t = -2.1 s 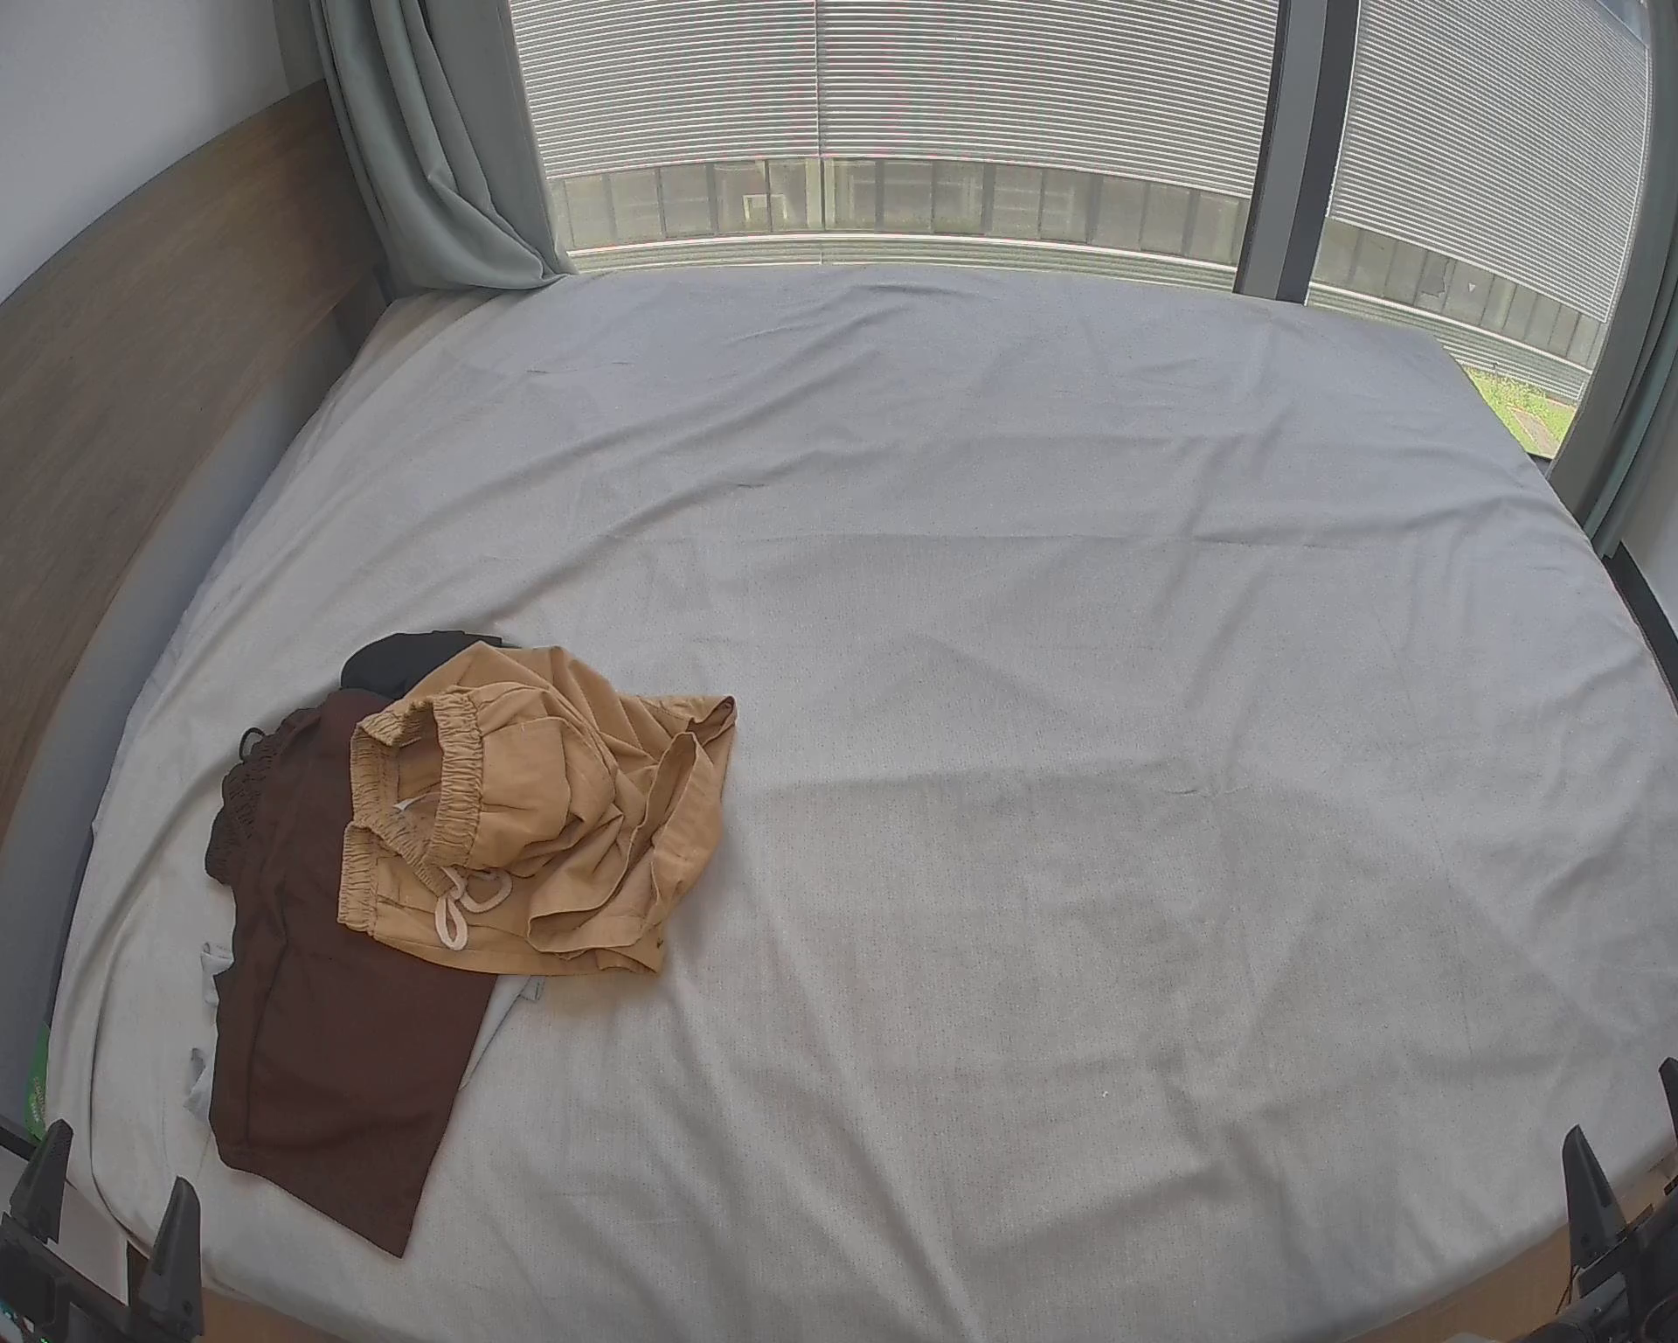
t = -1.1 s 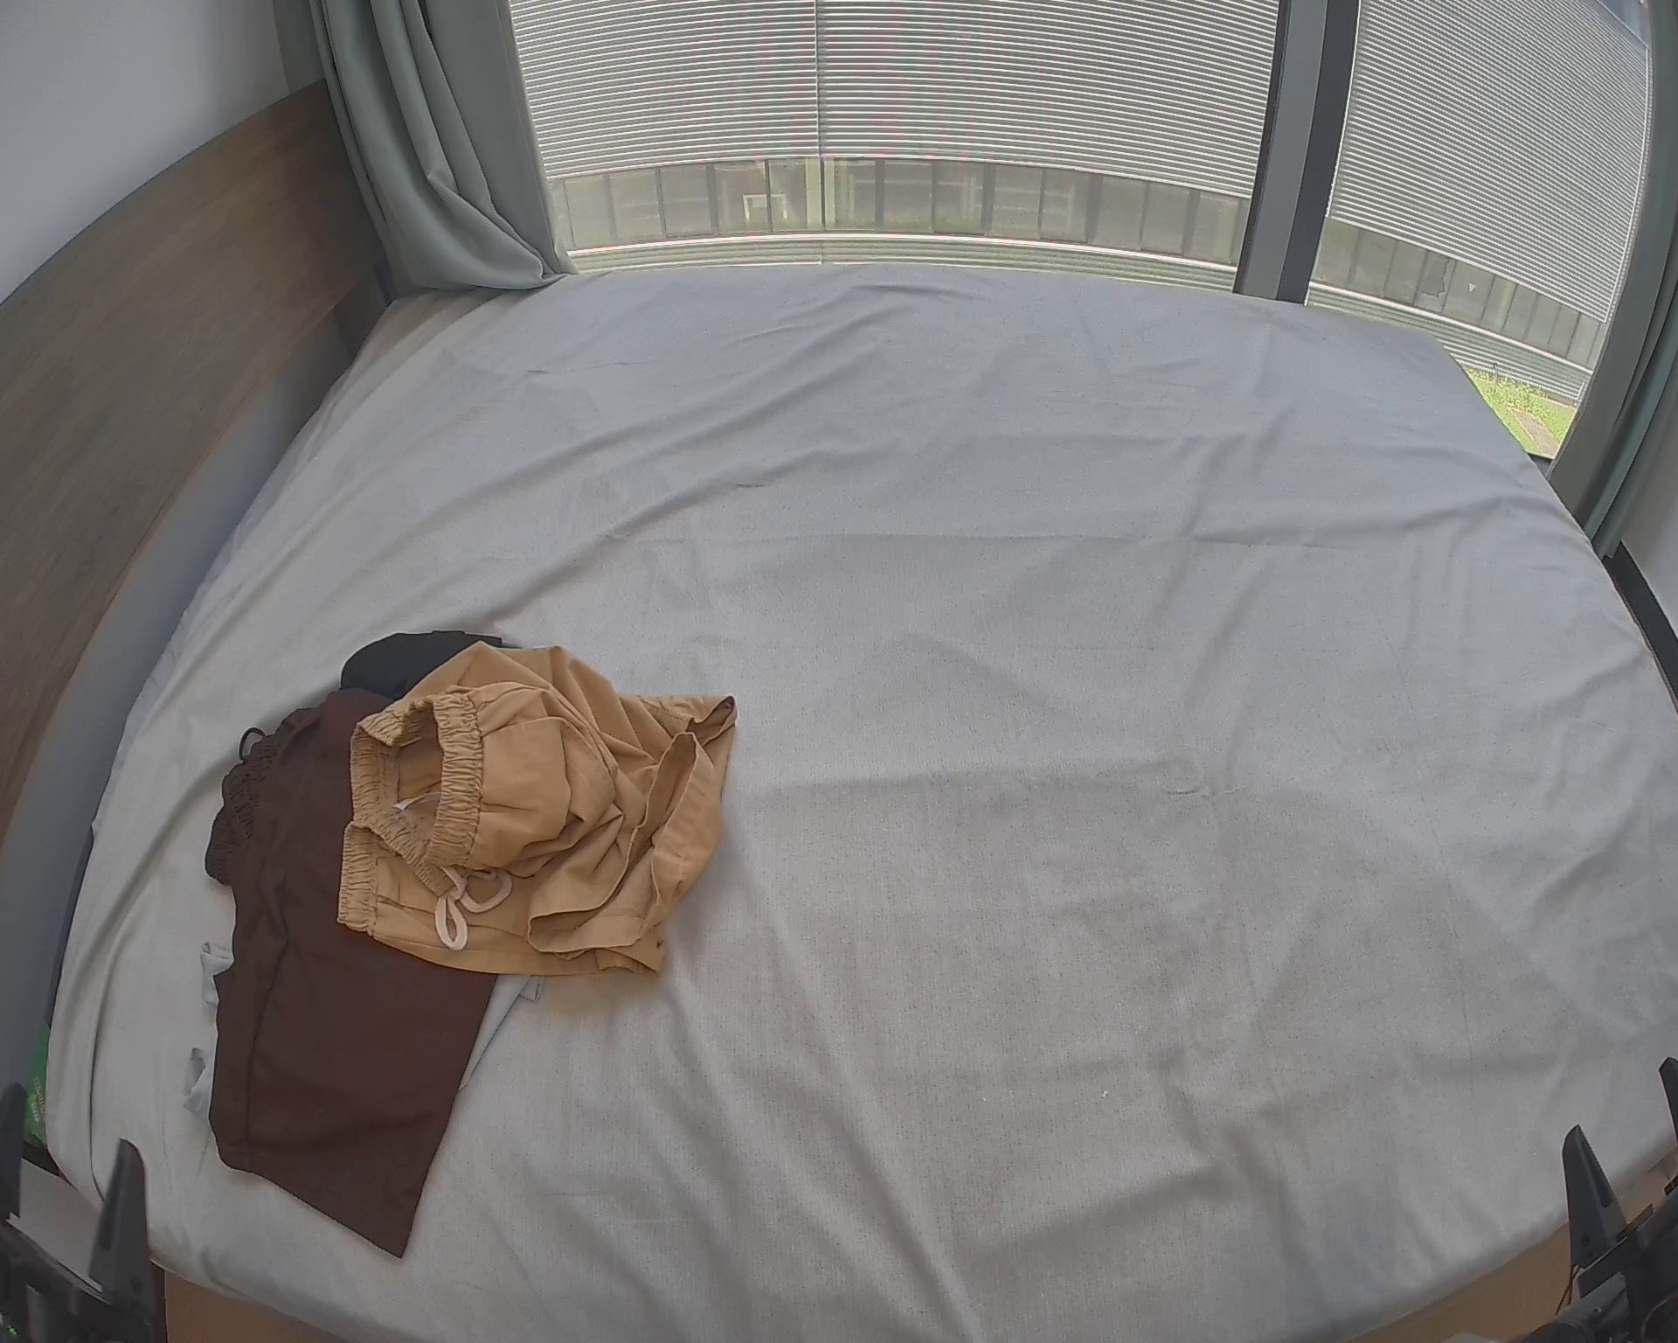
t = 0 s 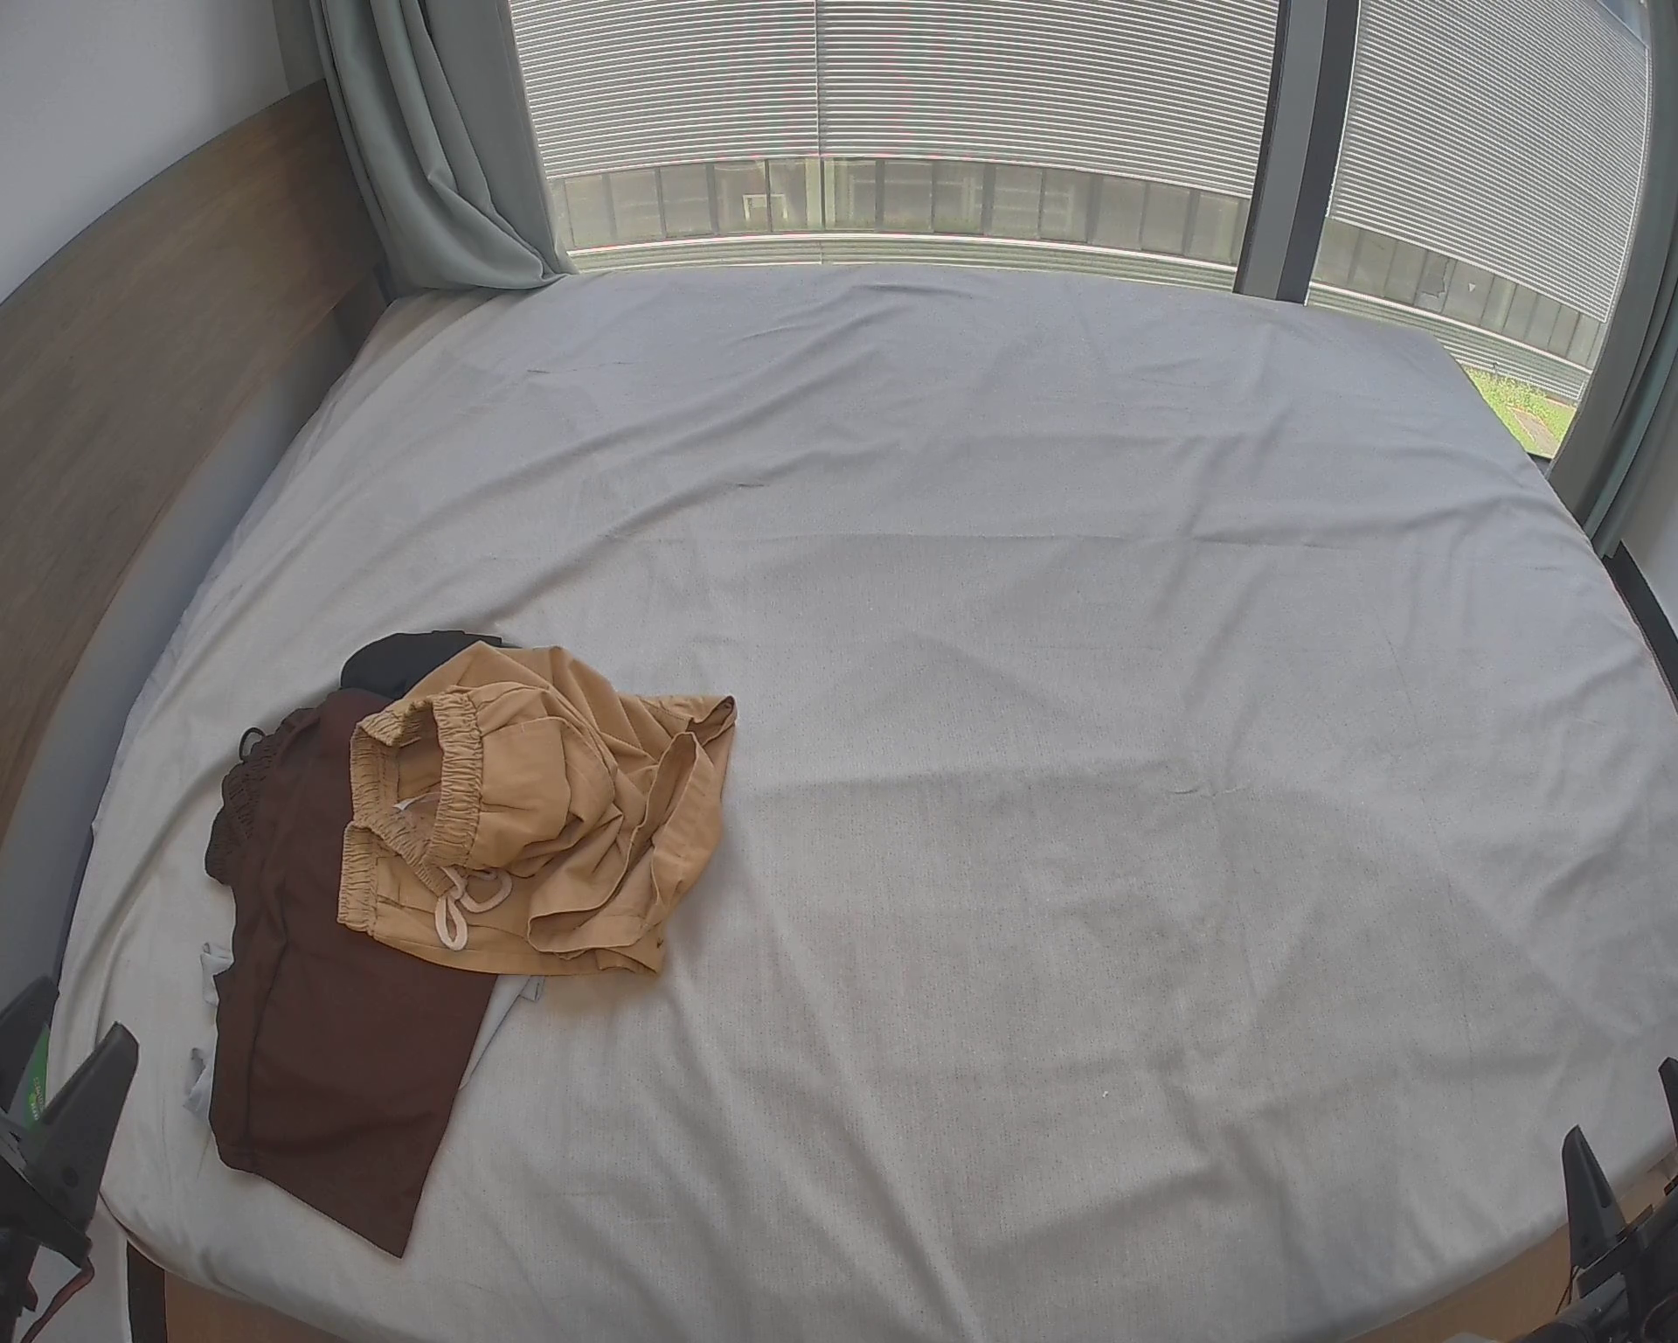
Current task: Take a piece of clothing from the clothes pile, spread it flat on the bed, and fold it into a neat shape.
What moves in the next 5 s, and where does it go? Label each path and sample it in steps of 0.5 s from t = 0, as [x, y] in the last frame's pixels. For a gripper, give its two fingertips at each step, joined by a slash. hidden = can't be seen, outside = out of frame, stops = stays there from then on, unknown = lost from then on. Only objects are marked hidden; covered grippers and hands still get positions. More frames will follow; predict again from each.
robot's left gripper: [55, 985]/[126, 1034] [117, 961]/[187, 1011] [176, 880]/[244, 905] [216, 823]/[282, 817] [265, 783]/[334, 765] [328, 776]/[400, 751] [357, 757]/[431, 727] [394, 736]/[469, 711] [429, 743]/[504, 711] [452, 739]/[529, 708] [471, 728]/[546, 692]

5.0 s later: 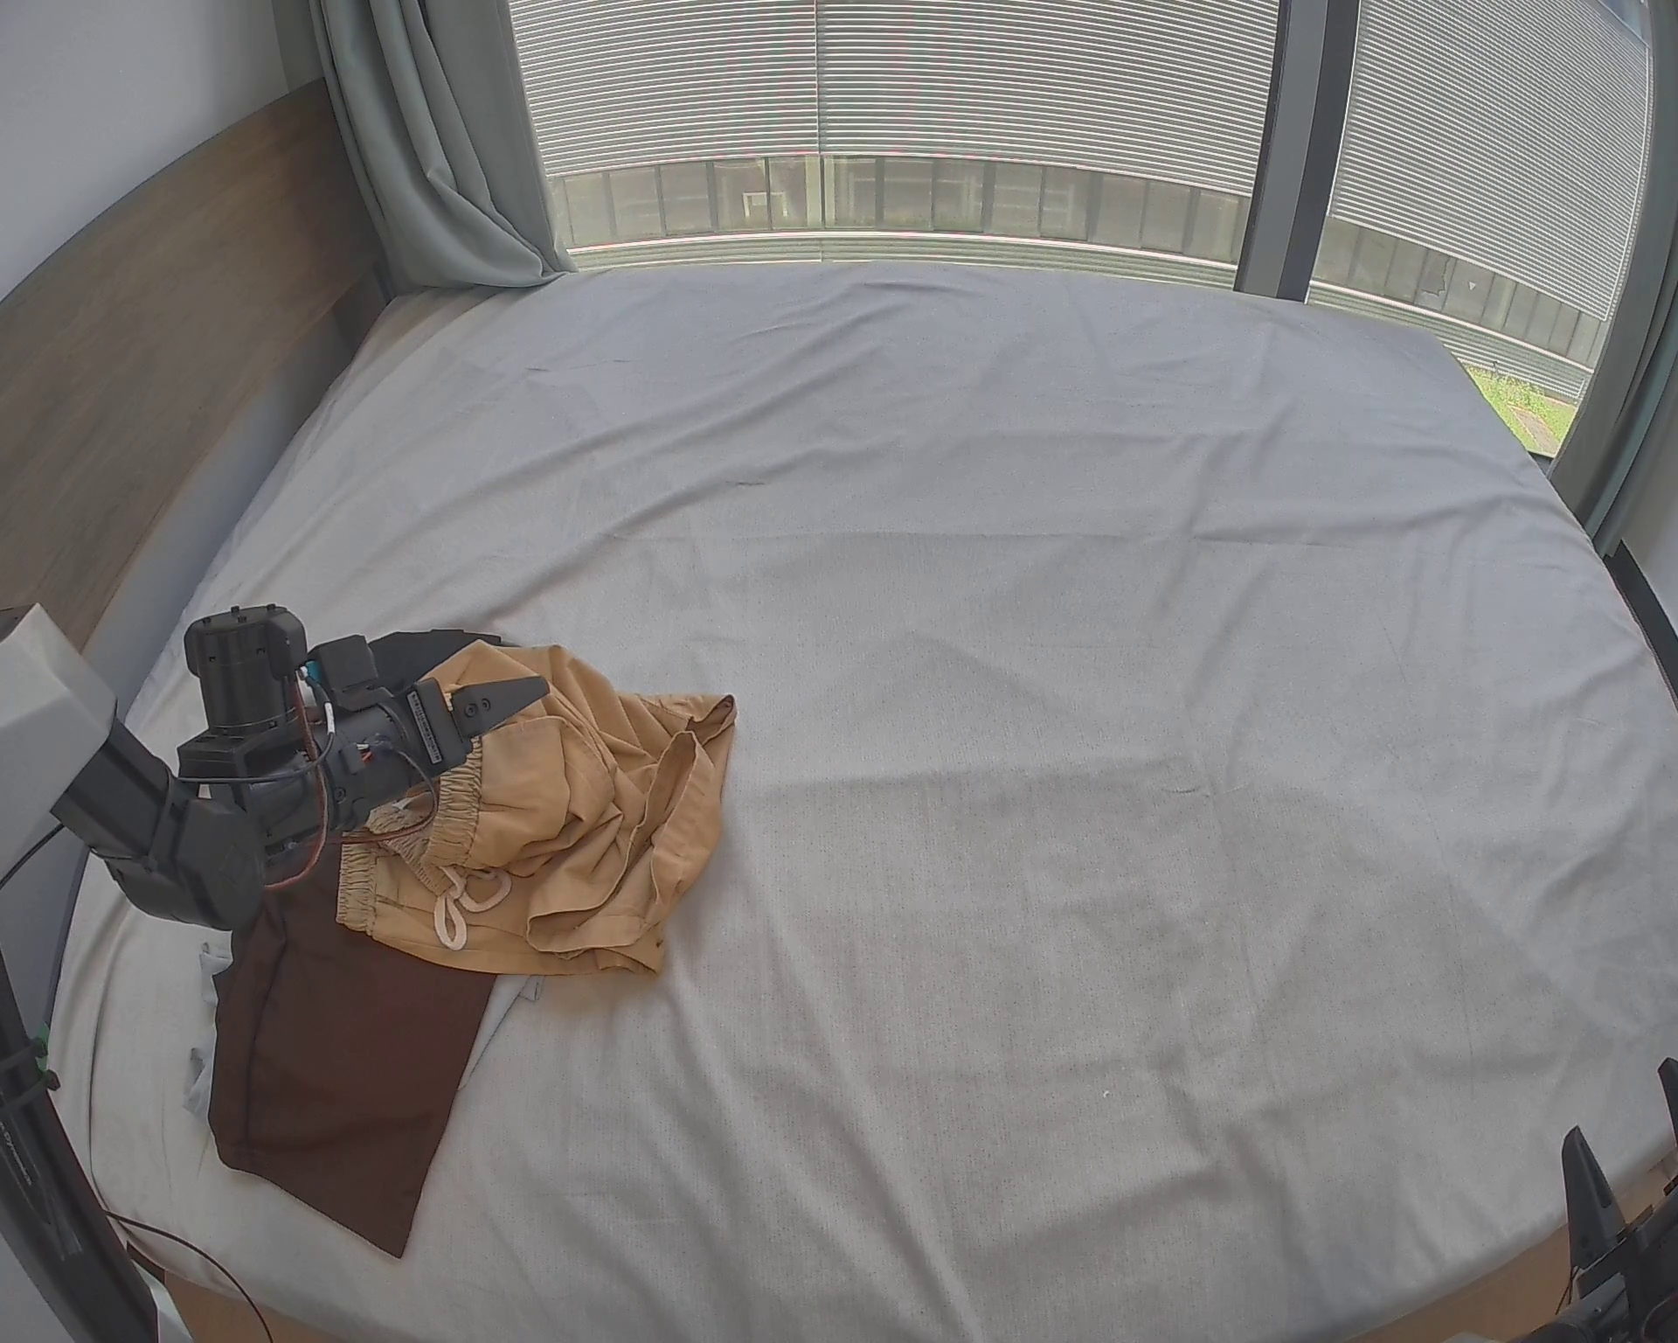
tan drawstring shorts: [535, 813] [535, 812] [535, 811] [535, 810] [538, 808] [540, 806] [541, 809] [545, 812] [555, 816] [587, 816] [657, 818]
robot's left gripper: [471, 728]/[546, 692] [481, 728]/[556, 689] [519, 722]/[523, 719] [505, 737]/[509, 735] [484, 750]/[488, 747] [467, 741]/[470, 738] [453, 758]/[456, 756] [447, 776]/[451, 775] [457, 805]/[460, 803] [512, 765]/[516, 760] [649, 679]/[654, 672]

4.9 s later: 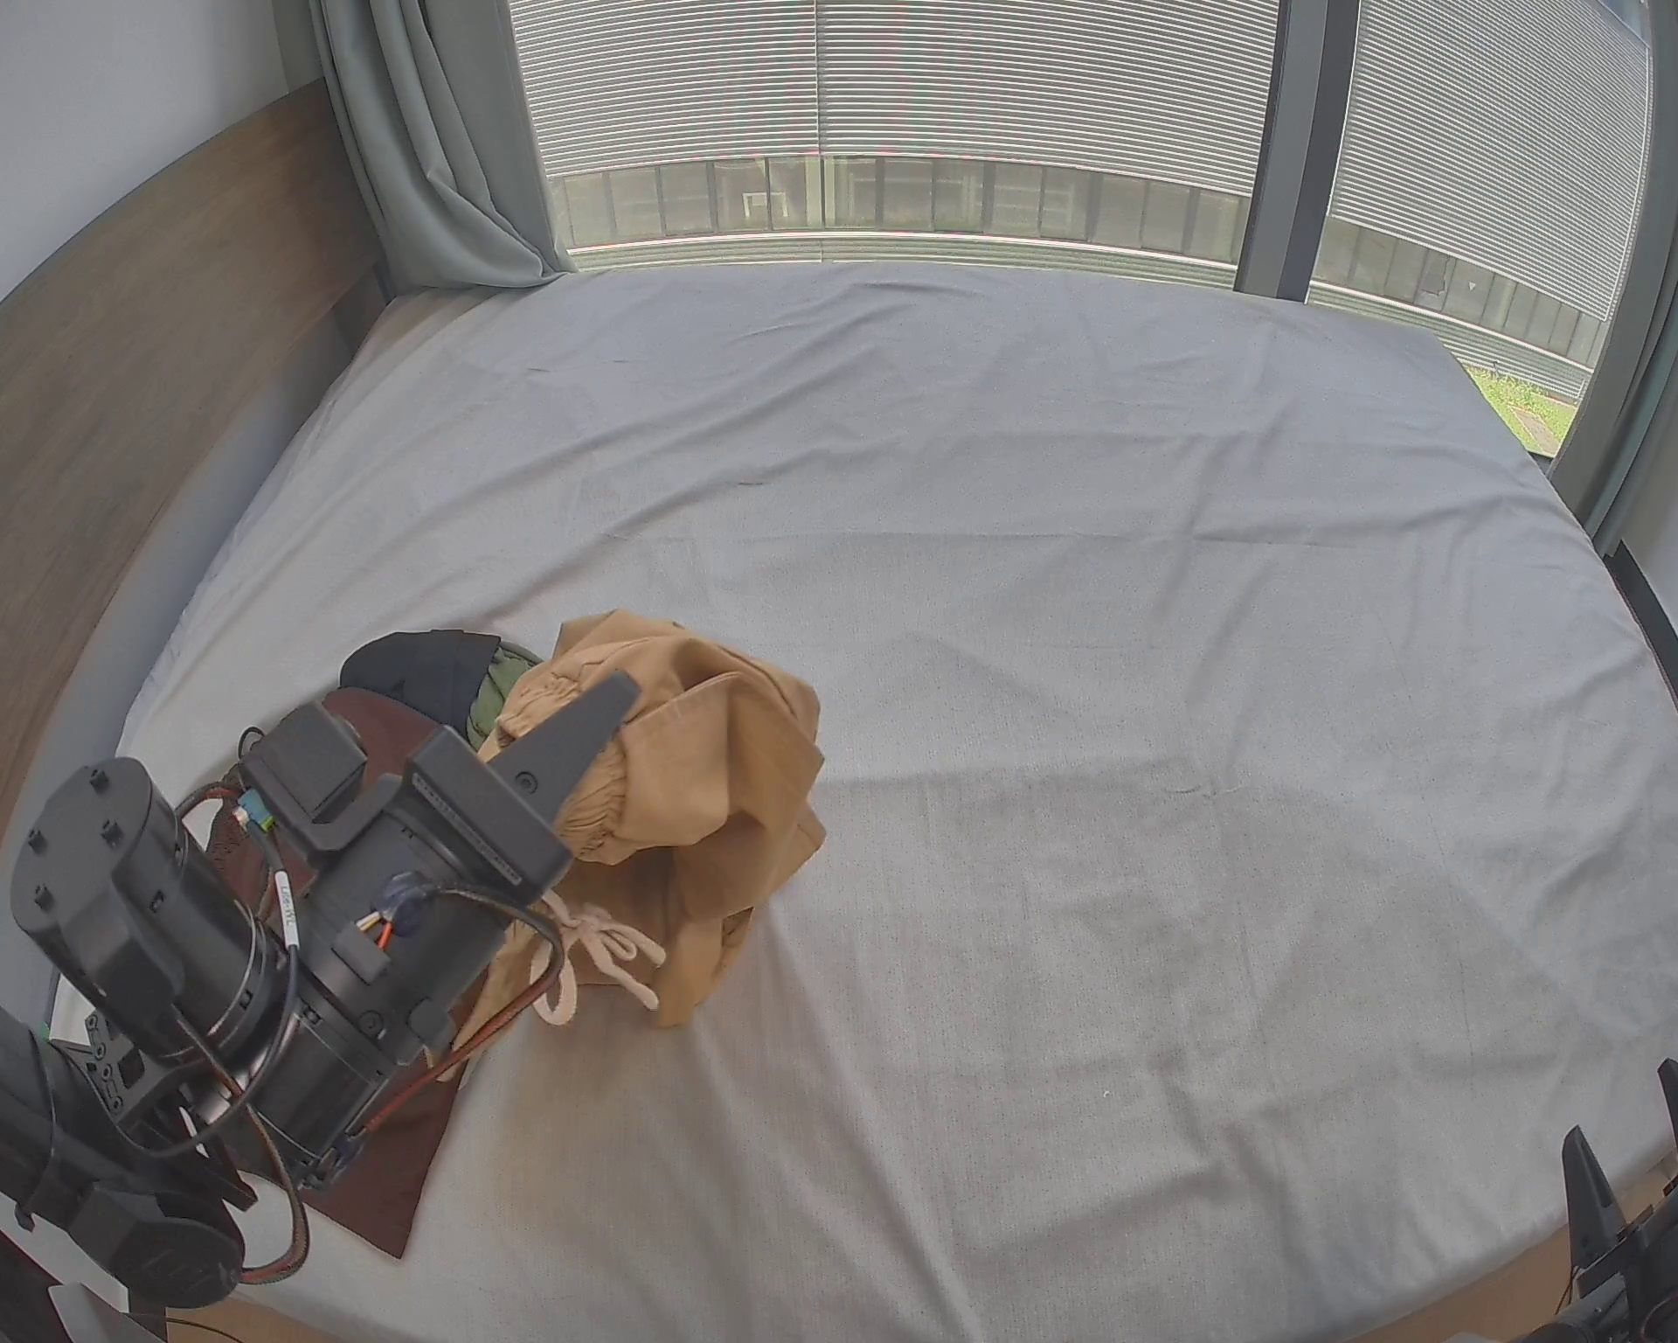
tan drawstring shorts: [637, 816] [737, 826] [838, 836] [948, 845] [1101, 850] [1117, 870] [936, 918] [867, 960] [848, 960] [834, 962] [836, 974]
robot's left gripper: [622, 696]/[626, 690] [790, 661]/[796, 654] [989, 710]/[997, 704] [1189, 775]/[1197, 769] [1374, 545]/[1383, 534] [1182, 426]/[1187, 412] [931, 605]/[935, 596] [811, 679]/[814, 672] [736, 669]/[740, 663] [663, 691]/[667, 687] [652, 744]/[657, 740]

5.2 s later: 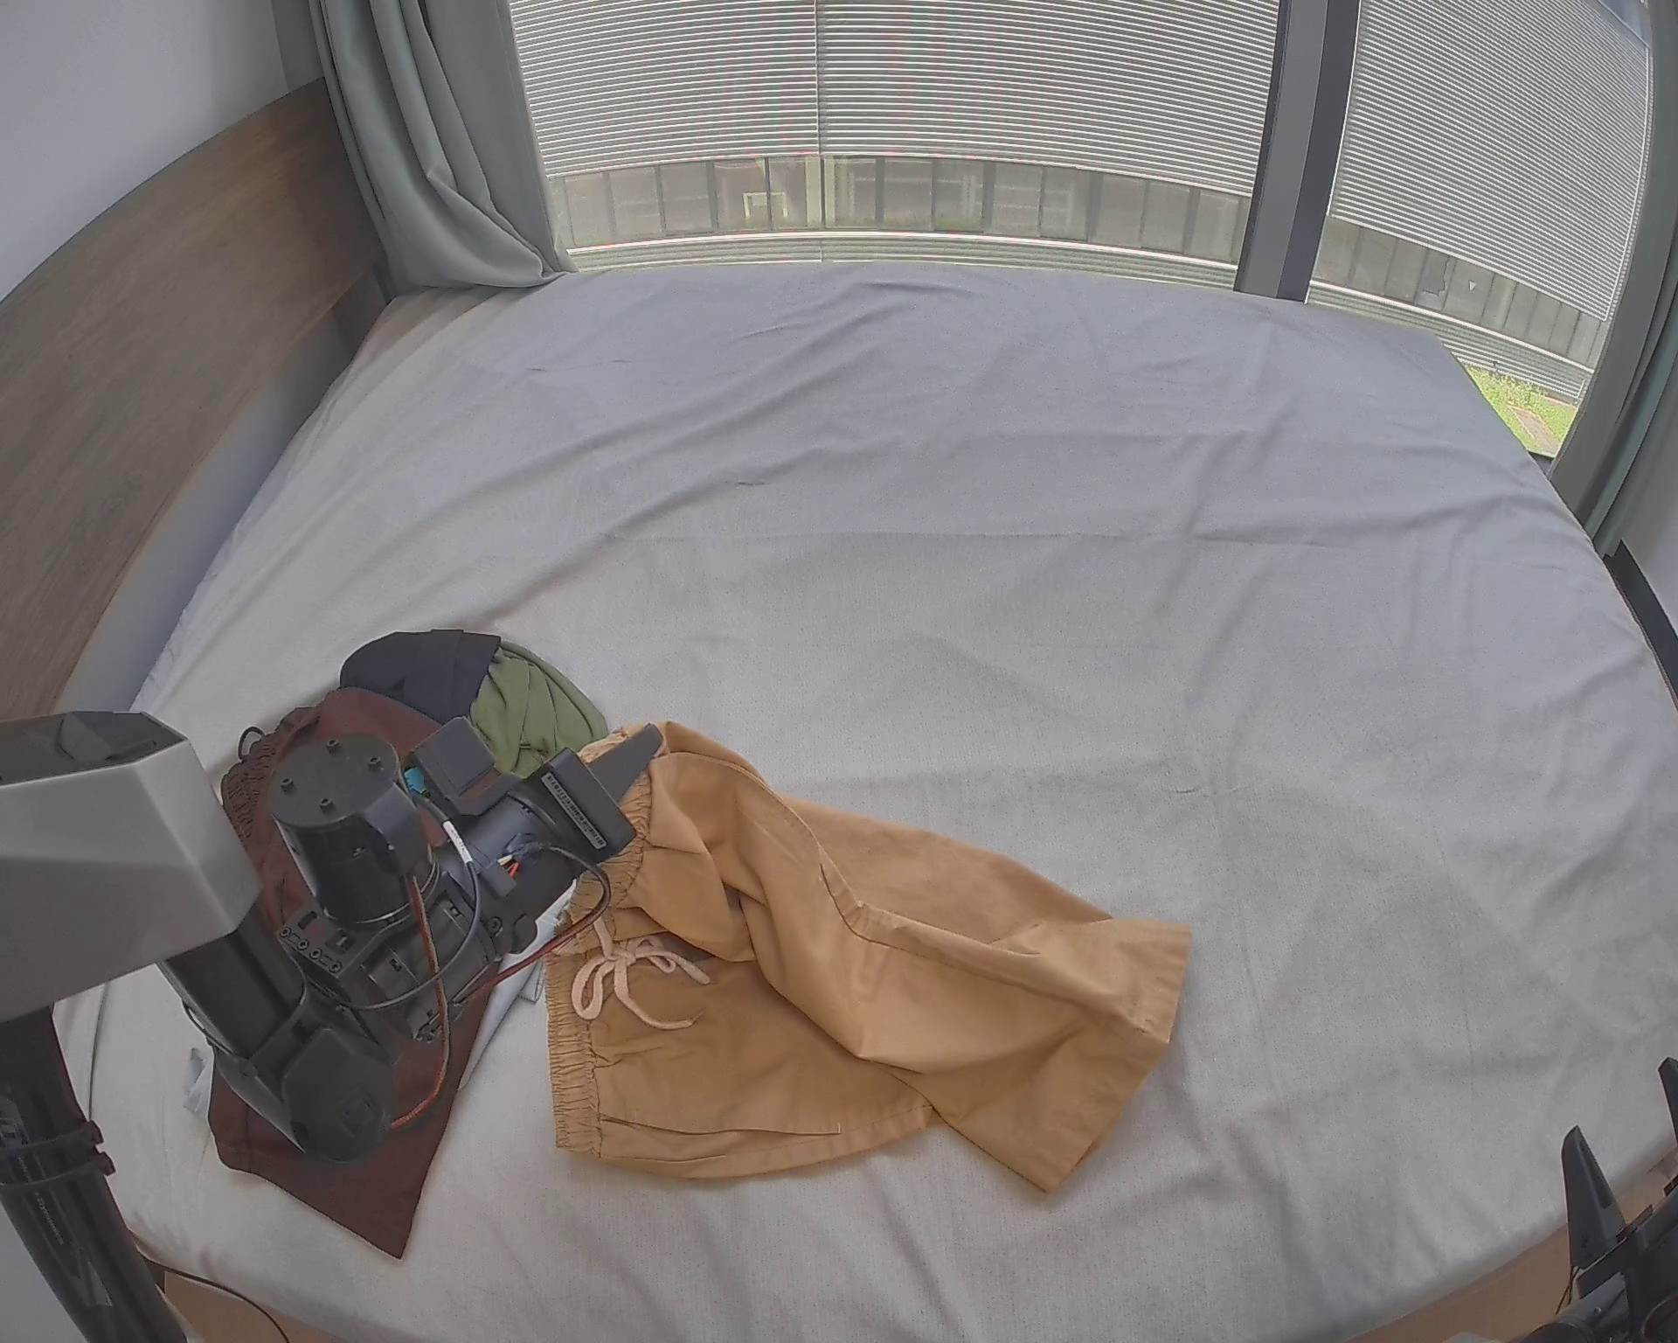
robot's left gripper: [651, 744]/[656, 741] [649, 737]/[654, 734] [647, 736]/[653, 733] [629, 750]/[635, 748] [618, 758]/[624, 756] stops
robot's right gripper: [1576, 1129]/[1665, 1062] [1580, 1124]/[1670, 1056] outside [1579, 917]/[1644, 852] [1461, 963]/[1529, 895] [1354, 982]/[1422, 906] [1272, 1038]/[1336, 974] [1226, 1079]/[1294, 1022] [1174, 1098]/[1243, 1047] [1120, 1082]/[1190, 1040] [1075, 1106]/[1143, 1069]

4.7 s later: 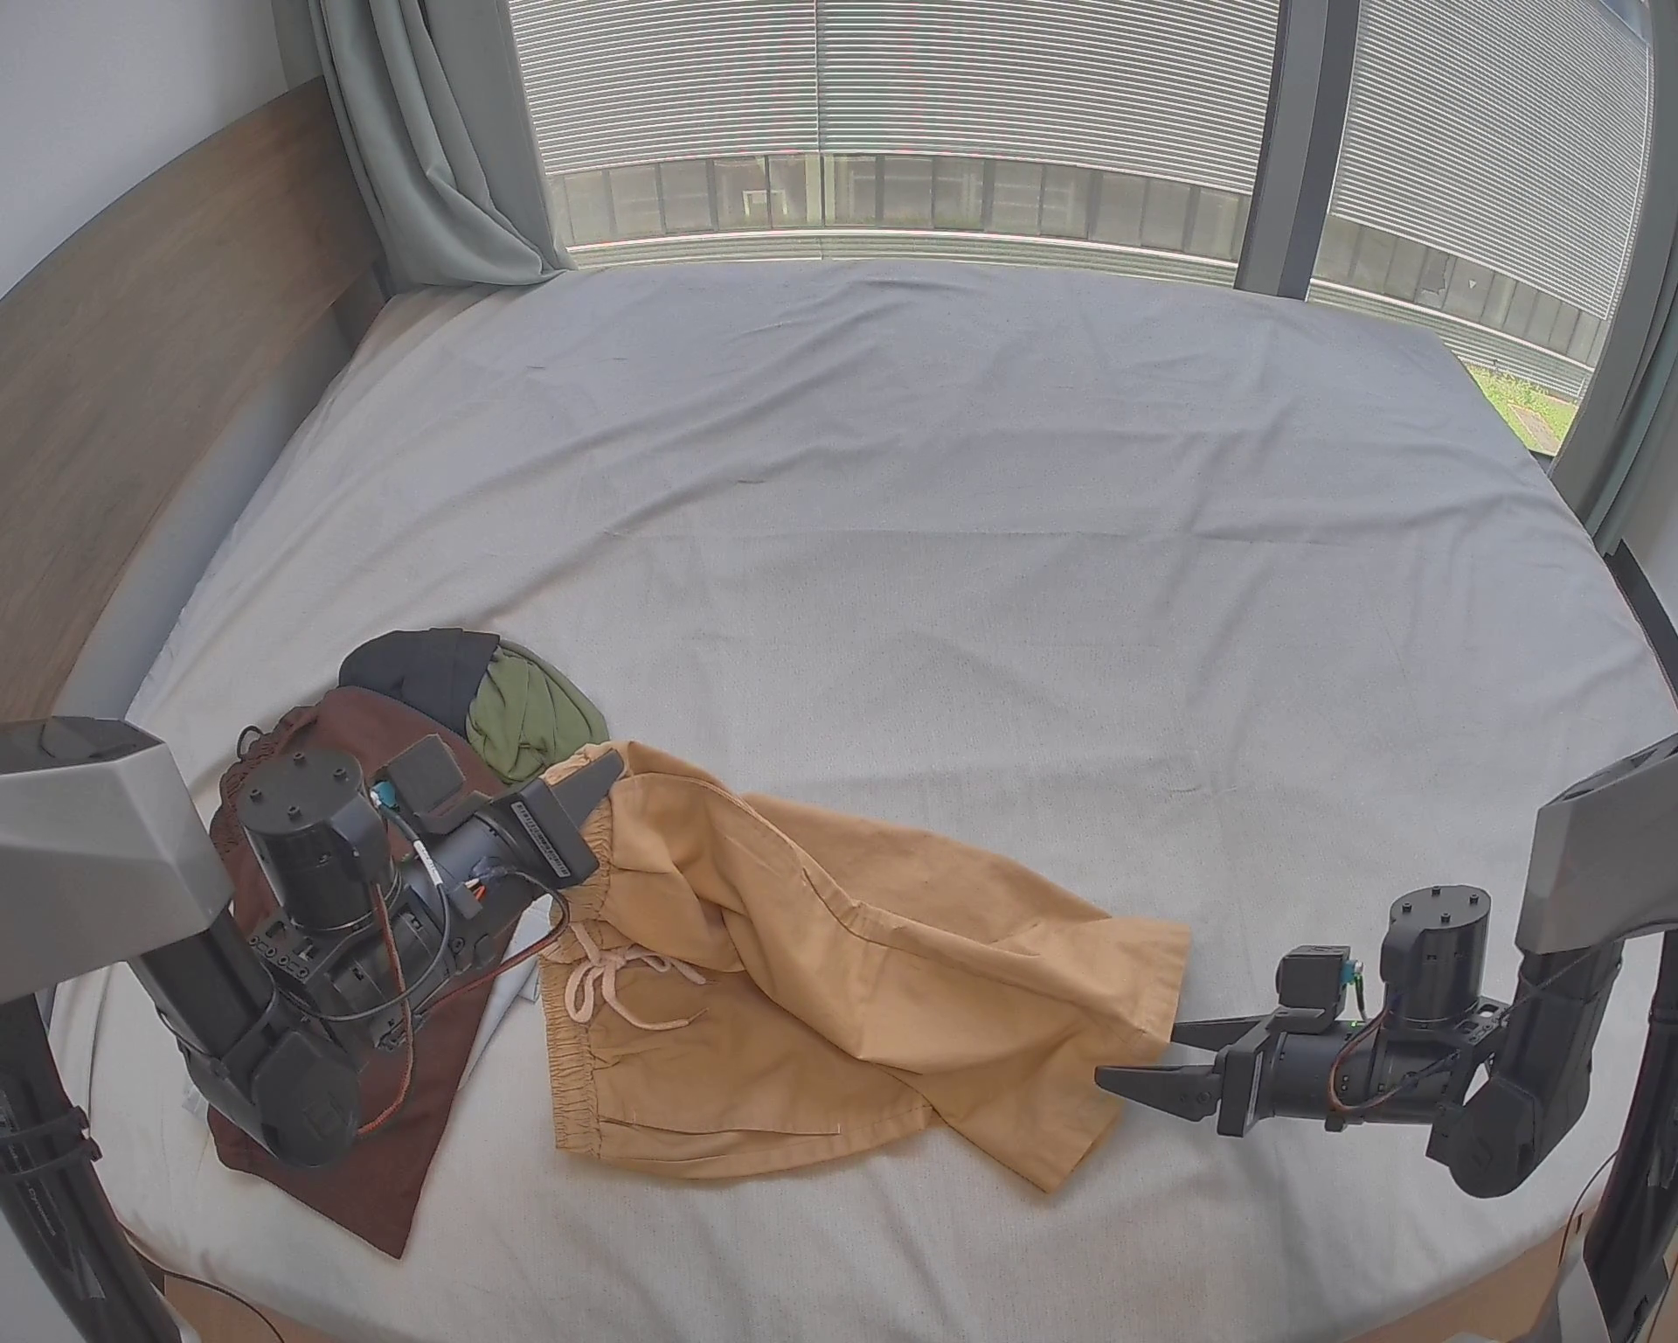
tan drawstring shorts: [834, 978] [834, 978] [834, 978] [836, 971] [836, 973] [836, 973] [837, 966] [838, 958] [841, 948] [850, 927] [854, 921]
robot's left gripper: [612, 767]/[618, 765] [615, 770]/[620, 768] [616, 773]/[622, 771] [618, 775]/[624, 773] [618, 774]/[623, 772] [618, 774]/[624, 772] [619, 774]/[625, 772] [620, 766]/[625, 764] [614, 714]/[619, 711] [608, 688]/[613, 686] [578, 714]/[584, 714]
robot's right gripper: [1100, 1069]/[1169, 1028] [1070, 1095]/[1138, 1057] [1094, 1051]/[1122, 1034] [1163, 907]/[1166, 906] [1126, 930]/[1138, 926] [1056, 959]/[1113, 935] [1046, 946]/[1095, 926] [1080, 912]/[1083, 910] [1103, 856]/[1106, 855] [1146, 795]/[1148, 795] [1161, 774]/[1163, 773]

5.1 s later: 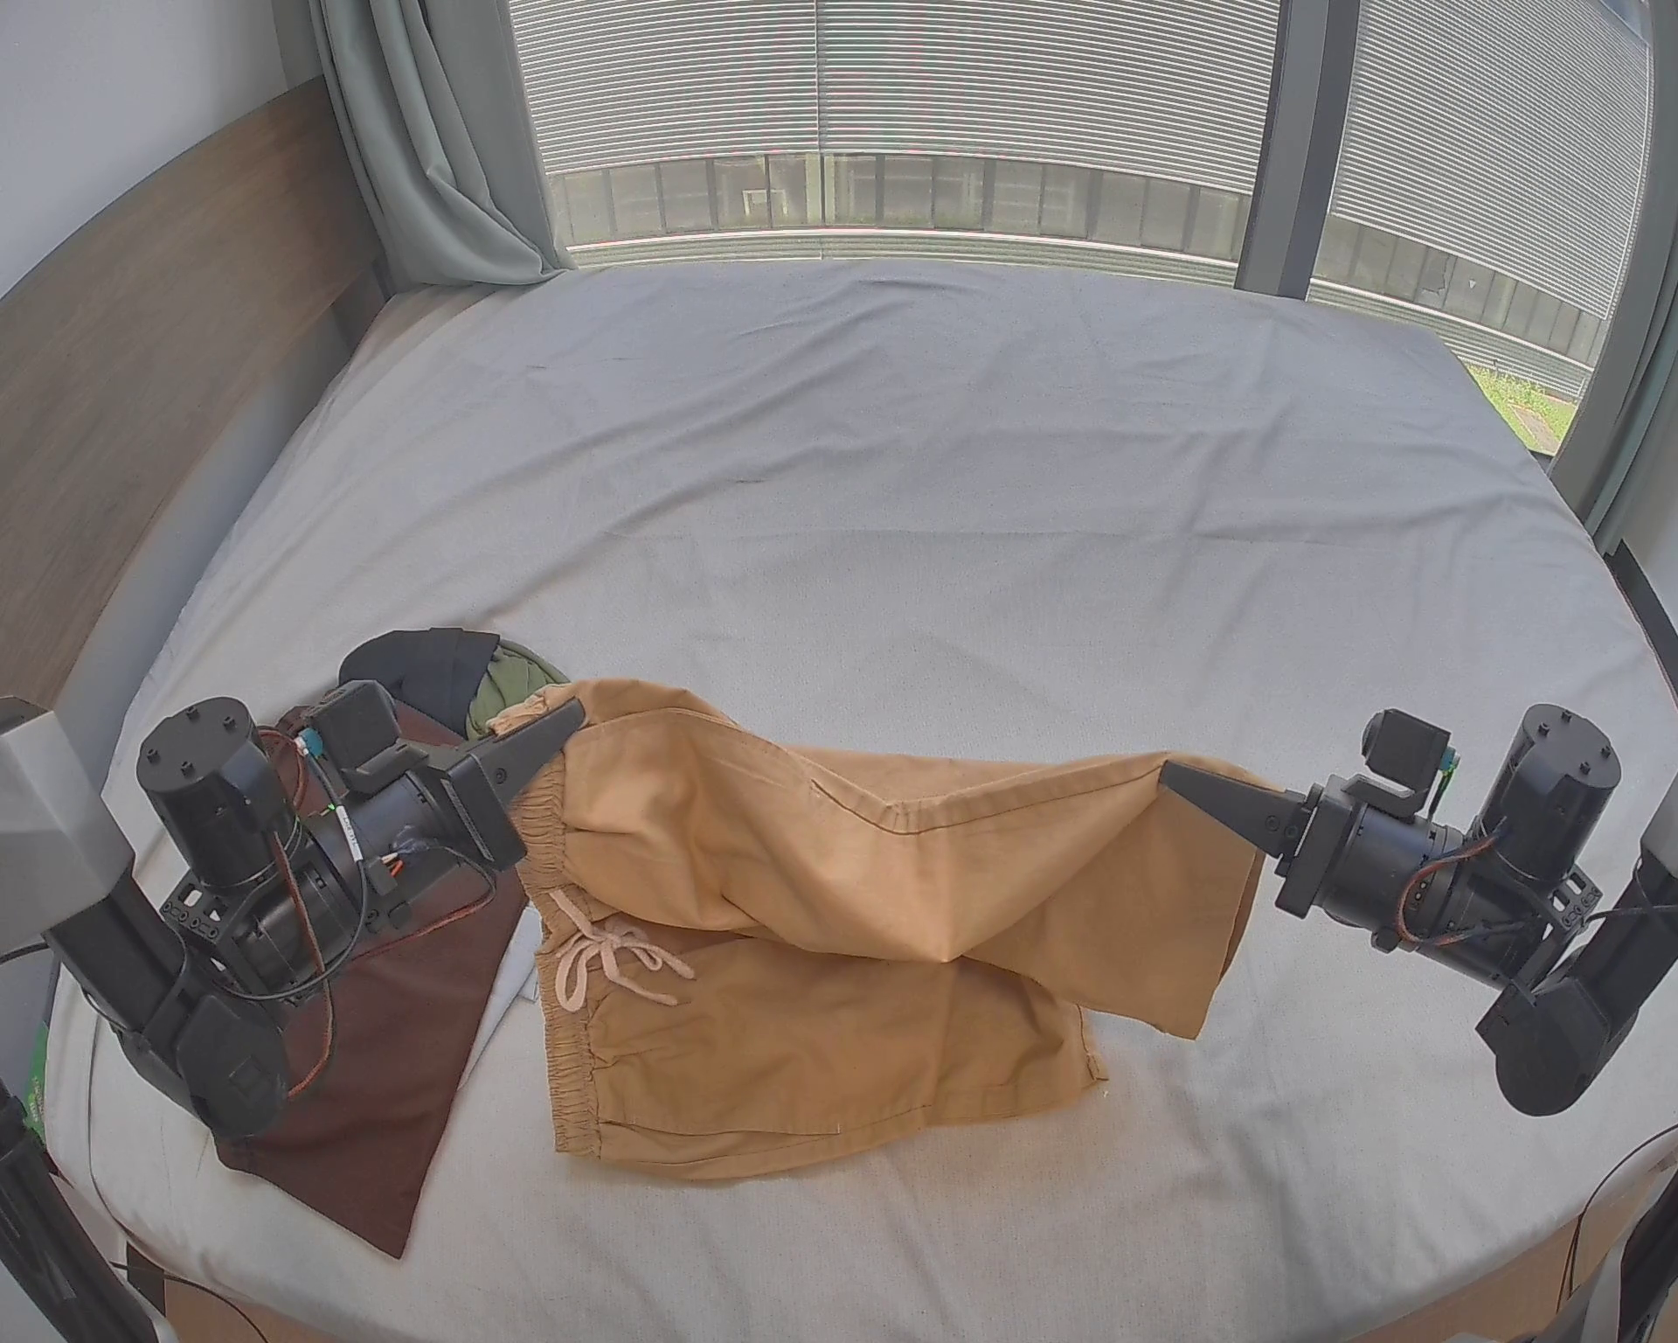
tan drawstring shorts: [855, 921] [855, 905] [860, 892] [863, 871] [863, 870] [863, 868] [863, 865] [862, 853] [860, 839] stops
robot's left gripper: [573, 714]/[578, 714] [552, 695]/[557, 695] [546, 691]/[551, 691] [517, 680]/[522, 680] [510, 681]/[515, 681] [504, 680]/[508, 680] [513, 688]/[518, 687] [519, 665]/[524, 665] [528, 647]/[533, 646] [540, 629]/[545, 627] [551, 633]/[555, 631]
robot's right gripper: [1168, 766]/[1170, 765] [1194, 744]/[1196, 743] [1221, 716]/[1223, 716] [1239, 696]/[1241, 696] [1254, 685]/[1256, 685] [1266, 677]/[1268, 678] [1262, 672]/[1264, 672] [1243, 643]/[1245, 643] [1207, 603]/[1210, 604] [1178, 581]/[1181, 581] [1154, 576]/[1156, 577]

